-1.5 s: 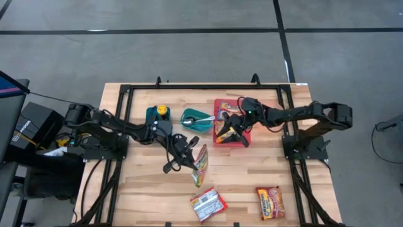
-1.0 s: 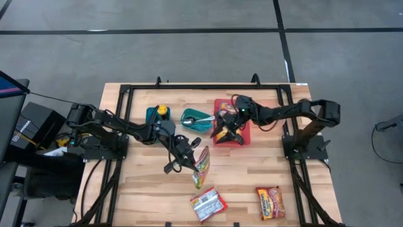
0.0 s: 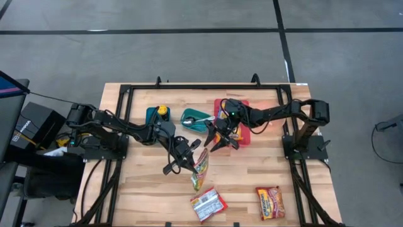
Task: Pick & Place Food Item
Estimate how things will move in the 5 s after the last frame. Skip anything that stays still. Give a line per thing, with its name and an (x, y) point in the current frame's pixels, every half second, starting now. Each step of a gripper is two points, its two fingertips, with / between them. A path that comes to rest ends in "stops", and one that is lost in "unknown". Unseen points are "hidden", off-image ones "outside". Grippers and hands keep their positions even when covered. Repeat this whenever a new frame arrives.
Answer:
yellow-green ramen packet: (200, 170) (201, 170) (202, 170) (203, 170) (203, 170) (203, 169) (202, 167) (203, 162) (210, 149) (224, 123) (231, 102)
robot's left gripper: (198, 173)/(198, 173) (198, 173)/(198, 173) (199, 169)/(199, 169) (200, 169)/(200, 169) (200, 169)/(200, 169) (200, 168)/(199, 170) (200, 162)/(197, 167) (197, 157)/(195, 161) (196, 145)/(195, 149) (200, 137)/(199, 143) (201, 136)/(200, 141)
robot's right gripper: (210, 151)/(204, 147) (211, 155)/(205, 151) (213, 159)/(207, 155) (211, 158)/(208, 156) (210, 157)/(209, 157) (209, 157)/(209, 157) (209, 155)/(209, 155) (210, 154)/(210, 154) (218, 144)/(218, 144) (233, 118)/(233, 118) (239, 97)/(239, 97)

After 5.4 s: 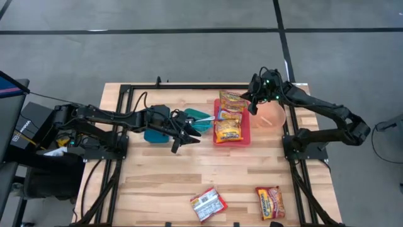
yellow-green ramen packet: (233, 102) (231, 103) (229, 106) (230, 105) (230, 107) (229, 115) stops
robot's left gripper: (201, 136)/(200, 141) (201, 135)/(201, 141) (201, 135)/(201, 141) (201, 135)/(201, 141) (201, 135)/(201, 141) (201, 135)/(201, 141) (201, 143)/(199, 149) (198, 159)/(195, 164) (187, 170)/(187, 175) (177, 179)/(178, 183) (181, 190)/(182, 192)
robot's right gripper: (240, 96)/(240, 96) (239, 96)/(239, 96) (237, 102)/(237, 101) (239, 108)/(240, 104) (239, 114)/(240, 108) (238, 113)/(239, 109) (236, 108)/(237, 105) (239, 127)/(239, 124) (241, 134)/(241, 131) (236, 128)/(237, 124) (231, 123)/(232, 118)

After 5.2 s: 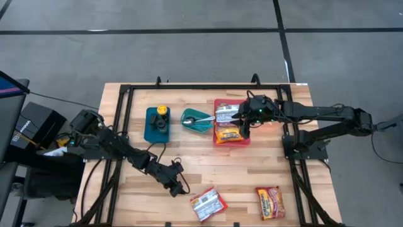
red and white ramen packet: (208, 204) (208, 204) (208, 204) (209, 204) (209, 204) (209, 204) (211, 204) (212, 204) (213, 202) (212, 199) (205, 181)
robot's left gripper: (182, 191)/(184, 193) (186, 193)/(188, 196) (187, 195)/(190, 199) (189, 196)/(192, 199) (190, 201)/(193, 205) (192, 200)/(195, 204) (193, 199)/(196, 202) (195, 197)/(196, 198) (197, 195)/(197, 195) (198, 192)/(198, 192) (196, 182)/(196, 182)

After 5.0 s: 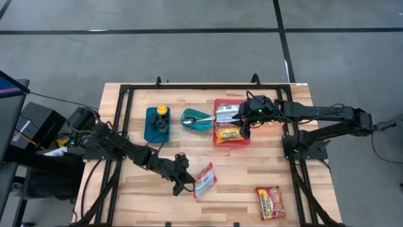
robot's right gripper: (231, 123)/(232, 118) (228, 129)/(228, 124) (222, 147)/(220, 143) (220, 157)/(218, 154) (216, 159)/(213, 155) (216, 168)/(210, 160) (216, 174)/(209, 165) (215, 175)/(209, 167) (216, 175)/(211, 168) (216, 173)/(213, 170) (215, 172)/(214, 171)

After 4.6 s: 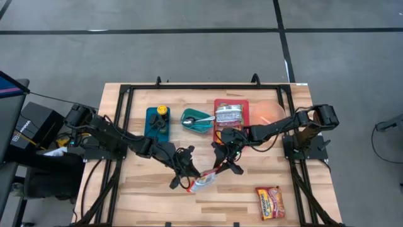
red and white ramen packet: (203, 180) (203, 179) (205, 174) (209, 165) (218, 145) (228, 128) (230, 129) (230, 132) stops
robot's right gripper: (216, 173)/(213, 170) (215, 172)/(214, 171) (214, 171)/(214, 171) (215, 164)/(215, 164) (225, 149)/(225, 149) (236, 126)/(236, 126) (240, 129)/(240, 129) (240, 129)/(240, 129) (238, 129)/(238, 129) (239, 123)/(239, 121) (239, 121)/(240, 115)

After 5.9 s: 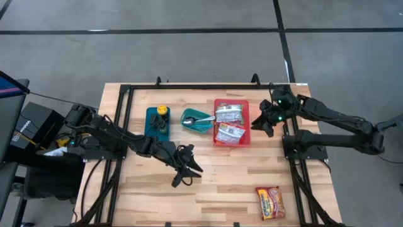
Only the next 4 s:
maroon and yellow ramen packet: (270, 202) (270, 202) (270, 202) (270, 202) (270, 202) (270, 202) (264, 204) (256, 205) (248, 207)
robot's right gripper: (251, 128)/(252, 124) (252, 141)/(252, 141) (257, 165)/(257, 165) (271, 185)/(271, 185) (282, 193)/(282, 193) (285, 199)/(285, 199) (280, 205)/(280, 205) (266, 203)/(266, 203) (254, 197)/(254, 197)

